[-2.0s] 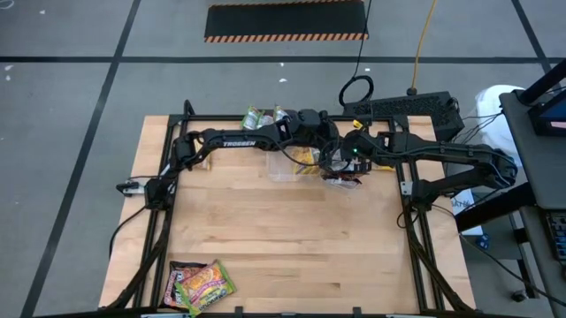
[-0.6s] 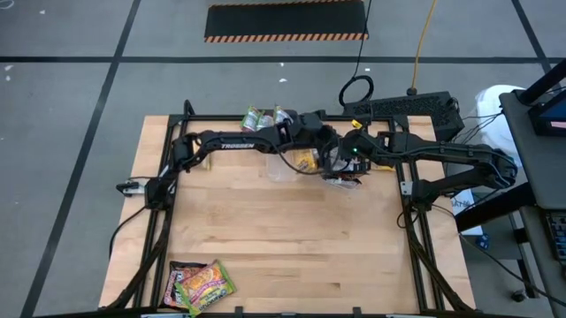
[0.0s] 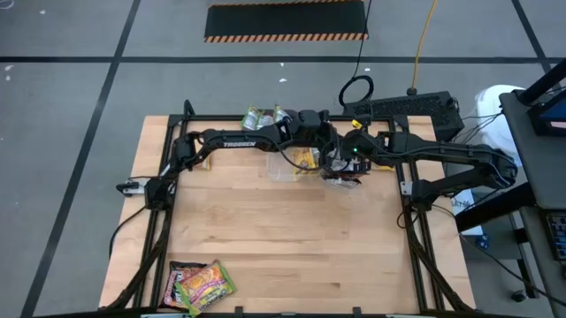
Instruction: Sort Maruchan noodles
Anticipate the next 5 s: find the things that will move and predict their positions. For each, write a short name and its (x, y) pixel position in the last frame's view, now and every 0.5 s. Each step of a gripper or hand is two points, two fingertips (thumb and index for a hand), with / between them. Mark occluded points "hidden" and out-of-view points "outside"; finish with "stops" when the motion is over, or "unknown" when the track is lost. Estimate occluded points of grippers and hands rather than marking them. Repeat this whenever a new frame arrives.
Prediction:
robot's left gripper: (345, 139)/(346, 142) (343, 137)/(344, 139) (345, 139)/(346, 142) (345, 138)/(345, 138) (346, 148)/(346, 148) (346, 165)/(346, 166) (340, 168)/(340, 168) stops
robot's right gripper: (350, 137)/(350, 137) (350, 137)/(350, 137) (350, 137)/(350, 137) (350, 137)/(350, 137) (357, 130)/(357, 130) (362, 128)/(362, 128) (362, 137)/(362, 137) (367, 161)/(367, 156) (367, 169)/(367, 164) (366, 167)/(365, 162) (365, 164)/(365, 164)

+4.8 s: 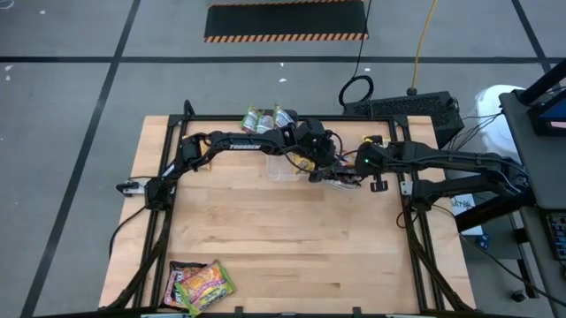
robot's left gripper: (339, 166)/(339, 166) (337, 164)/(337, 164) (334, 159)/(334, 159) (334, 156)/(334, 156) (333, 153)/(333, 153) (335, 154)/(335, 154) (338, 156)/(338, 156) (338, 157)/(338, 157) (336, 163)/(336, 163) (341, 158)/(341, 159) (342, 161)/(342, 161)

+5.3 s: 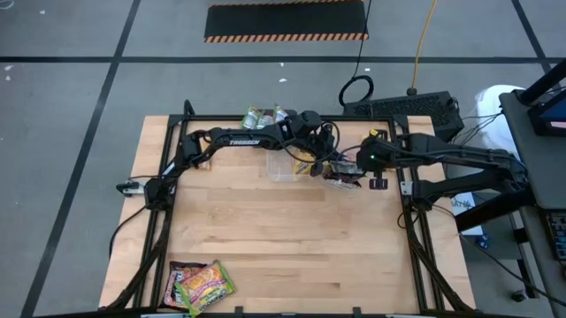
robot's left gripper: (342, 160)/(342, 161) (342, 161)/(342, 161) (342, 161)/(342, 161) (342, 162)/(342, 162) (342, 162)/(342, 162) (342, 157)/(342, 157) (341, 157)/(341, 157) (337, 150)/(337, 150) (335, 158)/(335, 158) stops

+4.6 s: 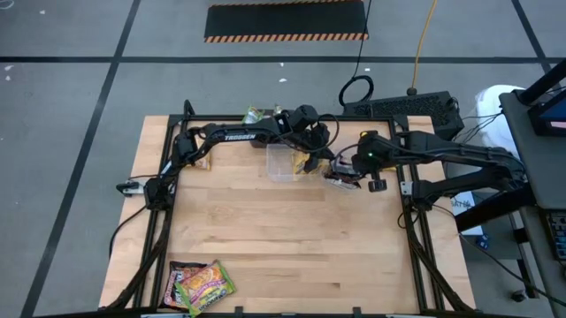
robot's left gripper: (334, 159)/(334, 159) (334, 155)/(334, 156) (335, 155)/(334, 156) (320, 148)/(320, 149) (278, 151)/(278, 152) (248, 146)/(248, 147) (234, 148)/(234, 150) stops
robot's right gripper: (358, 165)/(358, 165) (357, 166)/(357, 162) (357, 166)/(357, 161) (359, 161)/(359, 156) (373, 168)/(373, 163) (373, 171)/(374, 166) (375, 175)/(376, 171) stops

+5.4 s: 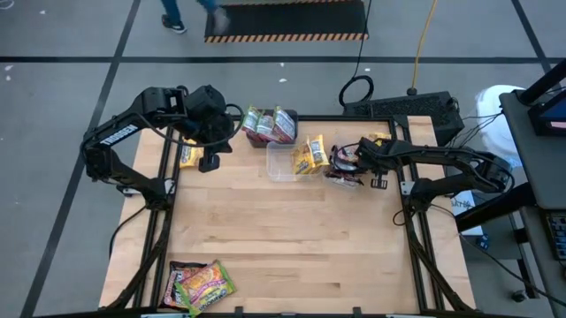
yellow noodle packet: (380, 151) (380, 151) (381, 150) (383, 148) (388, 147) (383, 143) (370, 139) (357, 135) (338, 141) (316, 153) (300, 161)
robot's right gripper: (379, 166)/(379, 165) (381, 165)/(381, 165) (380, 154)/(380, 154) (386, 145)/(386, 145) (390, 140)/(390, 140) (392, 135)/(392, 135) (392, 122)/(392, 122) (370, 121)/(370, 121) (350, 121)/(350, 121) (321, 139)/(321, 139) (303, 147)/(303, 147)

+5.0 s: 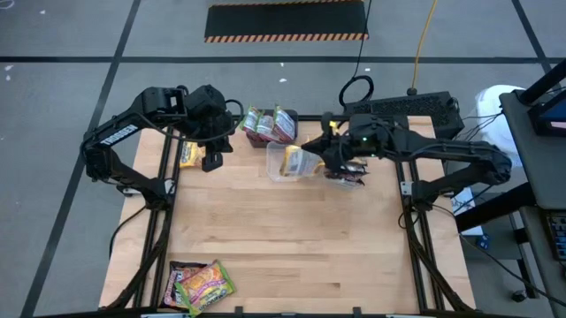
yellow noodle packet: (300, 161) (287, 155) (284, 155) (286, 157) (289, 157) (294, 154) (295, 153) (295, 152) (294, 154) stops
human hand: outside outside outside outside (332, 316)/(342, 311) (342, 314)/(353, 308) (348, 315)/(358, 308) (346, 315)/(359, 308) (346, 315)/(358, 308) outside outside
robot's right gripper: (303, 147)/(303, 147) (291, 141)/(291, 141) (286, 141)/(286, 141) (284, 143)/(284, 143) (291, 145)/(291, 145) (300, 145)/(300, 145) (305, 147)/(305, 147) (304, 142)/(304, 142) (303, 143)/(302, 140) (307, 130)/(306, 126) (321, 127)/(320, 123)

